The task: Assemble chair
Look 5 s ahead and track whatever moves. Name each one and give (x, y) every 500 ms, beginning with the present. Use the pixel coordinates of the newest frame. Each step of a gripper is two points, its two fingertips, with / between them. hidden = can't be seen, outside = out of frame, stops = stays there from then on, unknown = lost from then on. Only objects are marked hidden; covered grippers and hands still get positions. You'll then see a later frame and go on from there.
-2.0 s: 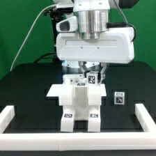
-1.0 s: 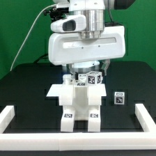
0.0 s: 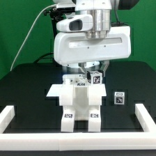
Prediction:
gripper: (89, 78)/(99, 77) (89, 78)/(99, 77) (89, 78)/(100, 78) (91, 77)/(100, 78) (92, 77)/(101, 79) (85, 77)/(109, 77) (84, 78)/(109, 76) (90, 79)/(104, 77) (92, 78)/(103, 78) (92, 78)/(103, 78) (86, 78)/(110, 78)

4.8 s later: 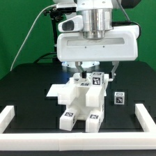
gripper: (89, 78)/(106, 78) (97, 62)/(122, 61) (98, 63)/(123, 62) (102, 62)/(126, 62) (126, 60)/(147, 62) (124, 59)/(142, 62) (128, 61)/(141, 64) (126, 63)/(135, 68) (121, 77)/(128, 83) (124, 76)/(127, 84) (128, 81)/(131, 90)

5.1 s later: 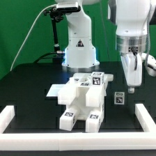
white tagged cube nut: (119, 98) (119, 98) (119, 98) (119, 98) (120, 100) (120, 100) (125, 96) (122, 87) (117, 76) (110, 67) (91, 59)
gripper: (128, 82)/(131, 91) (124, 89)/(129, 97) (121, 93)/(125, 99) (119, 93)/(124, 99) (120, 95)/(122, 97) (120, 95)/(122, 97) (121, 95)/(123, 97) (129, 73)/(132, 75) (110, 62)/(115, 61) (111, 65)/(116, 64) (87, 51)/(95, 49)

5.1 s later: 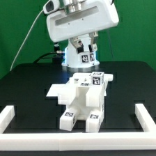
white tagged cube nut: (87, 58) (86, 65) (68, 63) (71, 70) (71, 72) (71, 73) (71, 75) (70, 76) stops
gripper: (83, 52)/(92, 51) (83, 61)/(92, 60) (64, 58)/(74, 57) (66, 65)/(75, 64) (66, 67)/(75, 67) (66, 68)/(76, 67) (65, 71)/(75, 71) (65, 71)/(75, 71) (59, 71)/(81, 71) (59, 71)/(81, 72) (59, 75)/(79, 76)

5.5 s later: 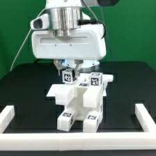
white chair assembly: (82, 101) (83, 101) (85, 101) (85, 101) (87, 102) (89, 102) stops
white tagged cube nut: (96, 80) (97, 80) (99, 80) (99, 79) (101, 79) (103, 79) stops
white tagged cube nut: (69, 76) (71, 76) (72, 77) (72, 77) (74, 77) (76, 78) stops
gripper: (64, 76)/(73, 76) (65, 75)/(73, 76) (69, 75)/(71, 78) (67, 75)/(76, 78) (61, 74)/(81, 75) (64, 76)/(89, 74) (72, 75)/(82, 75) (72, 75)/(80, 76) (74, 75)/(77, 77) (67, 75)/(83, 77) (62, 78)/(86, 77)

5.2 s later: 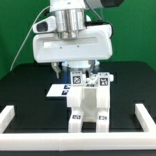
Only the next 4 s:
white chair assembly: (89, 102) (88, 102) (89, 103) (93, 103) (94, 103) (94, 103) (94, 103) stops
white tagged cube nut: (104, 80) (102, 80) (103, 80) (106, 80) (107, 80) stops
white tagged cube nut: (77, 78) (75, 78) (76, 79) (78, 80) (79, 80) stops
gripper: (62, 78)/(86, 77) (70, 78)/(79, 78) (73, 78)/(79, 79) (80, 79)/(79, 81) (77, 78)/(84, 82) (72, 79)/(92, 80) (72, 79)/(87, 79) (76, 79)/(83, 80) (79, 78)/(81, 80)

